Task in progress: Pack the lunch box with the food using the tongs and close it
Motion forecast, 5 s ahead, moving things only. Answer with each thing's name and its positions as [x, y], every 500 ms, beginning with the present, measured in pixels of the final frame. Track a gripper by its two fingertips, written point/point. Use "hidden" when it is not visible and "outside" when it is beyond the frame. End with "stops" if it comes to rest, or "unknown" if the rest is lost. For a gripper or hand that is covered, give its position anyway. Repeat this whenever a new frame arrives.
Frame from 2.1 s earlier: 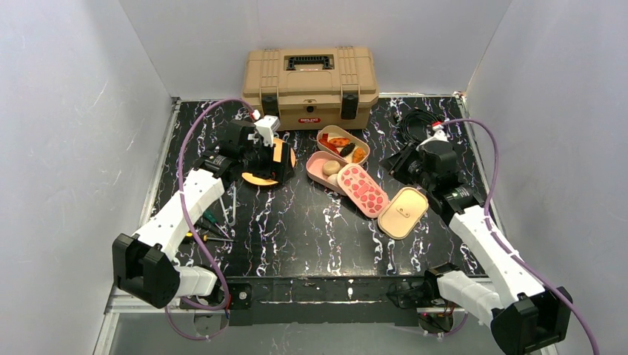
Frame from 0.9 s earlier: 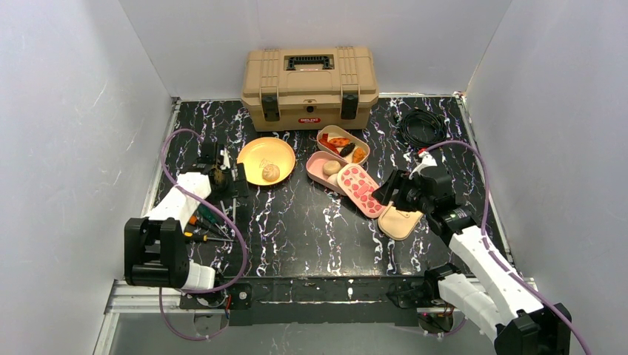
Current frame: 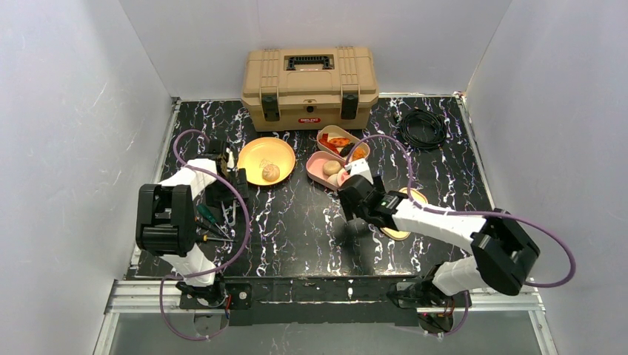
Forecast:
pink patterned lunch box lid: [363, 190] [368, 186] [374, 180] hidden [374, 189] stops
metal tongs: [228, 201] [231, 199] [229, 196] [229, 185] [272, 183] [306, 182] [320, 182] [320, 182] [320, 180] stops
robot's left gripper: [220, 207]/[243, 203] [225, 206]/[239, 204] [225, 203]/[236, 201] [219, 194]/[231, 192] [262, 193]/[273, 193] [297, 192]/[307, 196] [308, 189]/[316, 196] [308, 186]/[316, 193] [307, 182]/[316, 189] stops
robot's right gripper: [351, 207]/[374, 199] [359, 206]/[375, 199] [369, 200]/[370, 200] [379, 187]/[379, 187] [371, 200]/[386, 197] [368, 201]/[390, 199] [376, 199]/[400, 199] [378, 202]/[402, 203] stops

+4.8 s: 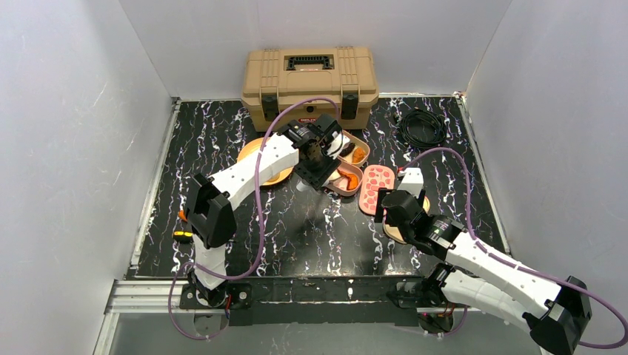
metal tongs: [322, 177] [321, 174] [320, 171] [321, 173] [322, 178] [317, 188] [313, 195] [313, 195] [313, 191] [312, 181] [318, 174]
robot's left gripper: [307, 180]/[317, 188] [308, 178]/[317, 185] [309, 170]/[319, 176] [311, 174]/[321, 179] [306, 175]/[319, 183] [306, 174]/[324, 186] [295, 193]/[315, 211] [300, 198]/[311, 208] [298, 202]/[306, 209] [302, 183]/[312, 188] [305, 178]/[315, 183]
robot's right gripper: [379, 206]/[403, 207] [379, 206]/[403, 207] [379, 206]/[402, 207] [379, 206]/[403, 207] [379, 211]/[403, 212] [379, 211]/[402, 212] [376, 212]/[400, 213] [376, 212]/[399, 212] [378, 214]/[402, 215] [378, 220]/[401, 222] [375, 222]/[397, 224]

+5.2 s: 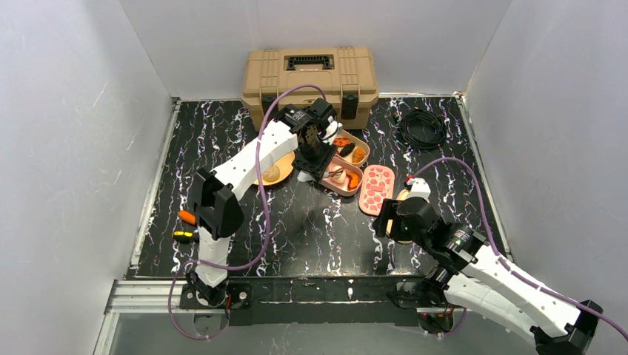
metal tongs: [321, 174] [324, 176] [325, 176] [323, 170] [319, 164] [288, 158] [272, 157] [271, 168] [266, 185] stops
pale egg: [338, 178] [338, 178] [338, 174] [337, 166] [333, 159] [300, 150] [282, 150] hidden hidden hidden hidden
robot's left gripper: [308, 176]/[319, 181] [310, 177]/[323, 182] [311, 178]/[325, 183] [313, 178]/[324, 182] [307, 169]/[318, 174] [266, 165]/[278, 167] [262, 164]/[273, 166] [258, 162]/[274, 164] [251, 165]/[270, 166] [250, 189]/[278, 185] [253, 195]/[275, 194]

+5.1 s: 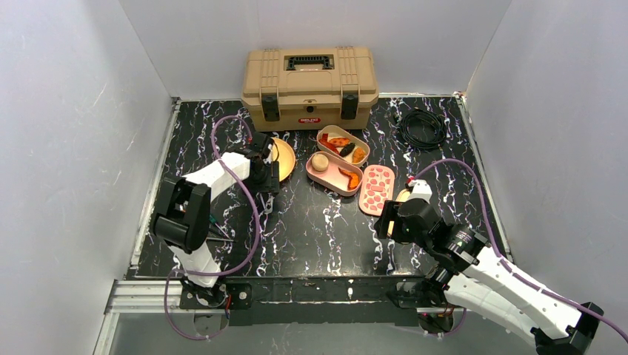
metal tongs: [265, 188] [262, 175] [262, 174] [265, 177] [263, 178] [276, 172] [299, 174] [317, 178] [285, 174] [253, 170] [220, 181]
tan pleated dumpling: hidden hidden [270, 173] [271, 174] [271, 174] [290, 160] [315, 162] [333, 172] [333, 174] stops
robot's left gripper: [255, 195]/[273, 194] [256, 187]/[267, 187] [250, 187]/[264, 186] [253, 190]/[268, 189] [254, 194]/[266, 193] [263, 184]/[275, 185] [300, 184]/[311, 187] [306, 186]/[317, 190] [307, 188]/[320, 192] [286, 169]/[299, 172] [216, 197]/[229, 193]

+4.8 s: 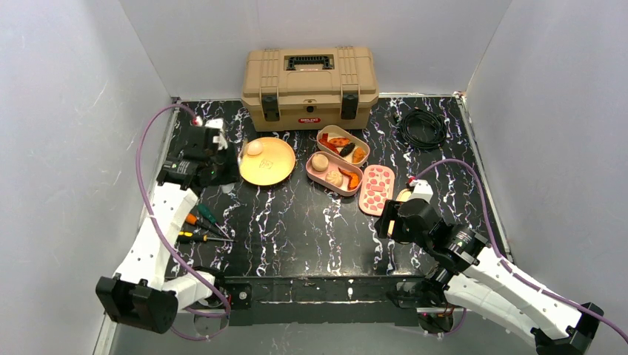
pink patterned lunch box lid: [376, 190] [376, 190] [376, 190] [376, 190] [376, 190] [376, 190] [371, 205] [367, 220] [362, 235] [360, 241] [360, 241]
metal tongs: [234, 168] [224, 190] [232, 200] [237, 203] stops
robot's left gripper: [225, 177]/[239, 175] [220, 205]/[233, 202] [233, 213]/[247, 209] [224, 200]/[251, 192] [263, 162]/[289, 164] [275, 161]/[299, 161] [284, 165]/[305, 164] [286, 167]/[307, 165] [295, 169]/[315, 168] [322, 208]/[342, 207] [332, 235]/[349, 234]
robot's right gripper: [376, 225]/[398, 226] [376, 224]/[399, 226] [372, 223]/[396, 225] [377, 218]/[402, 223] [387, 201]/[404, 206] [384, 195]/[398, 198] [378, 156]/[393, 159] [377, 165]/[390, 167] [364, 202]/[378, 204] [364, 204]/[381, 208] [367, 240]/[381, 246]

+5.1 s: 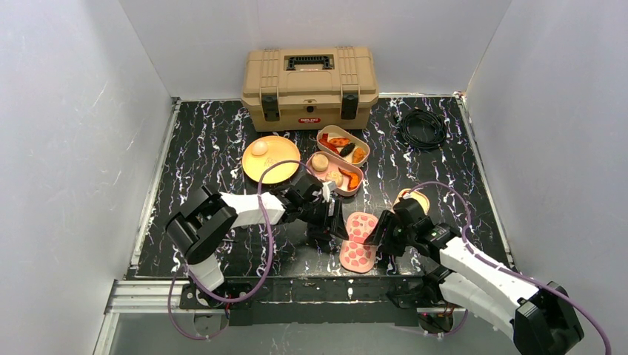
pink patterned lunch box lid: [360, 241] [354, 236] [349, 230] [349, 229] [355, 233] [361, 237] [362, 238] [362, 238] [360, 233] [361, 231] [356, 223]
robot's right gripper: [365, 241]/[378, 248] [360, 236]/[369, 244] [352, 222]/[358, 228] [350, 218]/[356, 221] [341, 223]/[350, 227] [344, 228]/[357, 232] [368, 230]/[380, 234] [376, 239]/[383, 241] [375, 238]/[375, 238] [375, 238]/[375, 238] [369, 227]/[379, 233]

